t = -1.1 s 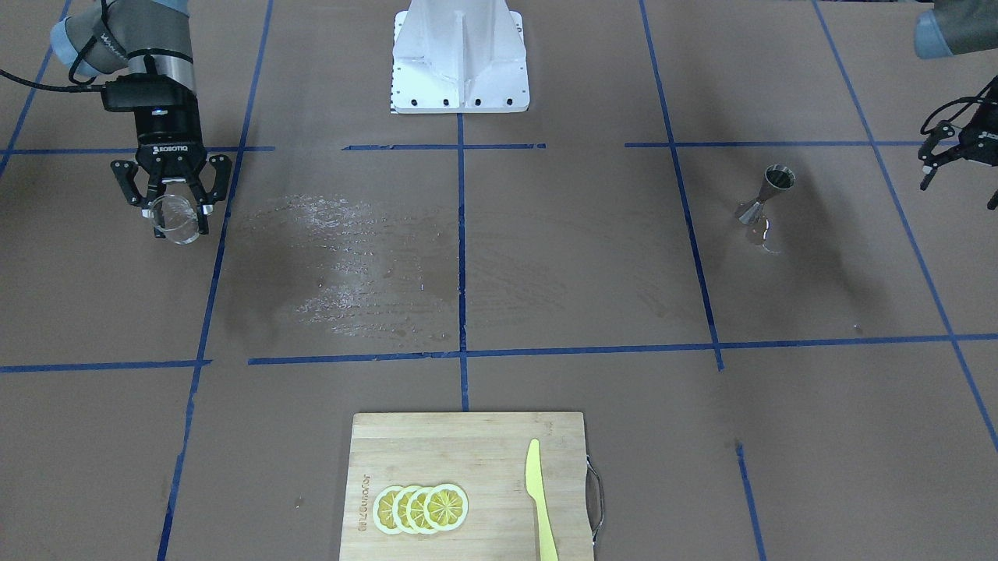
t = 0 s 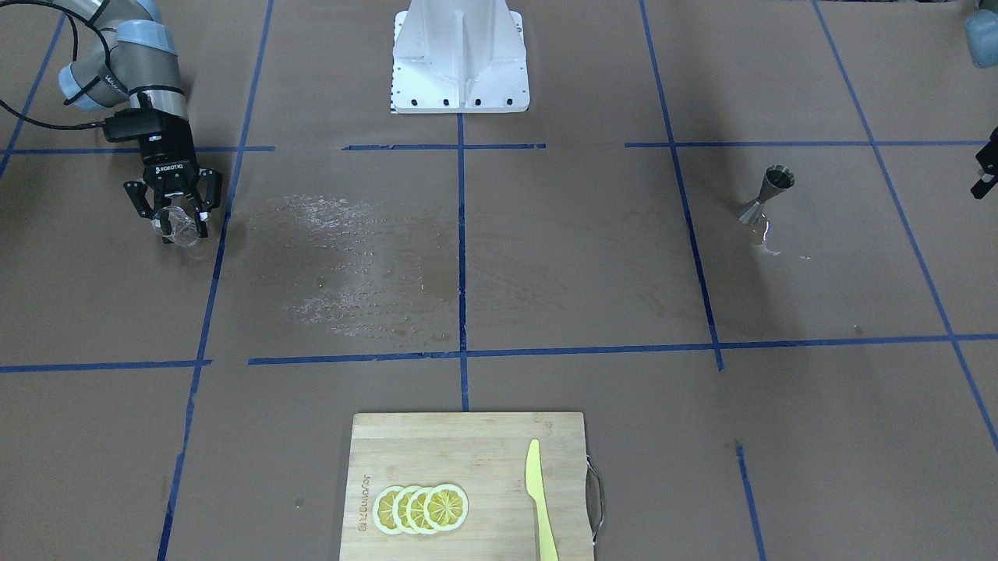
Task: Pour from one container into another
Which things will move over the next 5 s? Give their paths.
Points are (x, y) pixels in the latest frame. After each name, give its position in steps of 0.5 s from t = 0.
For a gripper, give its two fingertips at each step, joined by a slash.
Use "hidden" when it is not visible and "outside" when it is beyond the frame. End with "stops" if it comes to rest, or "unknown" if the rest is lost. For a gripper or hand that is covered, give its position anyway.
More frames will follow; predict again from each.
robot's left gripper: outside/(977, 197) outside/(978, 197) outside/(978, 196) outside/(978, 196) outside/(979, 196) outside/(978, 195) outside/(975, 182) outside/(973, 180) outside/(950, 177) (996, 171)/(944, 158) outside/(951, 149)
robot's right gripper: (201, 243)/(171, 248) (209, 240)/(179, 245) (220, 240)/(183, 246) (230, 228)/(175, 238) (187, 194)/(130, 208) (135, 167)/(80, 185) (10, 185)/outside outside outside stops

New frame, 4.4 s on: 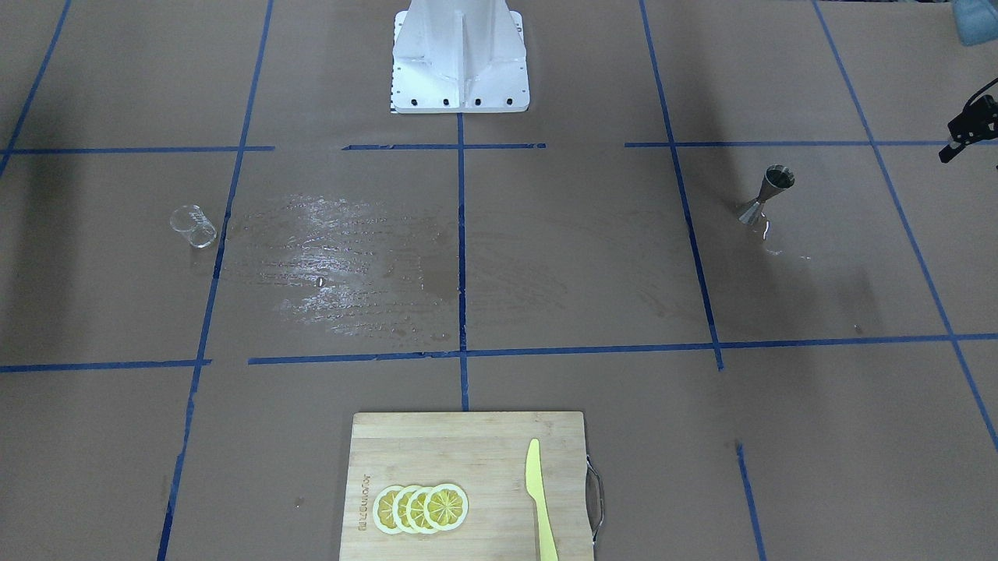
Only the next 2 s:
robot's left gripper: (996, 173)/(944, 160) outside/(948, 149) outside/(982, 153) outside outside

